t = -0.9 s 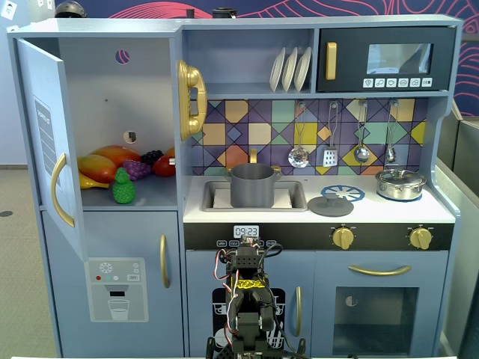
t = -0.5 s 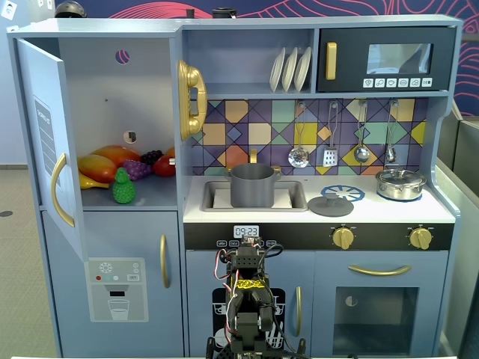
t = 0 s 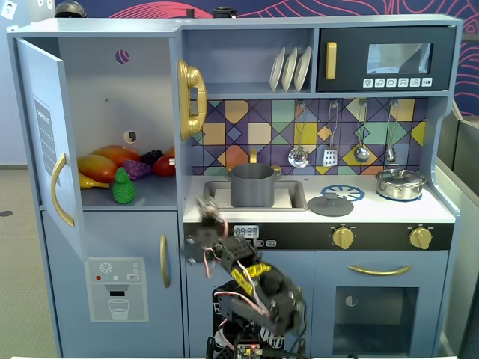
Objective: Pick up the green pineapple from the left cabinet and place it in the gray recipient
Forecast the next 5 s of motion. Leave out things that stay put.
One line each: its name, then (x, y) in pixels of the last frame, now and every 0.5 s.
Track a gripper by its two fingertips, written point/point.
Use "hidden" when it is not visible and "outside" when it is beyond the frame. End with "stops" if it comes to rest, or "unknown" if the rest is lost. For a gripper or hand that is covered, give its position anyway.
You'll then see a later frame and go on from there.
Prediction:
green toy pineapple: (123, 187) (123, 187) (125, 184) (126, 181) (134, 174) (174, 154) (214, 135) hidden hidden hidden hidden
black robot gripper: (184, 236)/(188, 236) (133, 200)/(136, 197) (127, 196)/(136, 191) (121, 192)/(137, 185) (125, 185)/(145, 176) (167, 167)/(184, 160) (208, 149)/(223, 144) (234, 153)/(250, 151) (248, 156)/(268, 156) (245, 198)/(256, 198) (244, 227)/(248, 227)

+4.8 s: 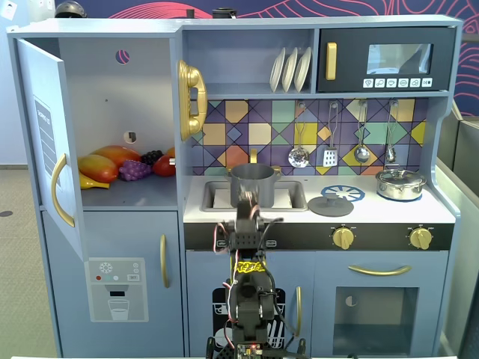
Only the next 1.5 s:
black robot gripper: (244, 223)/(249, 223) (244, 232)/(248, 232) (244, 241)/(248, 241) (244, 247)/(248, 247)

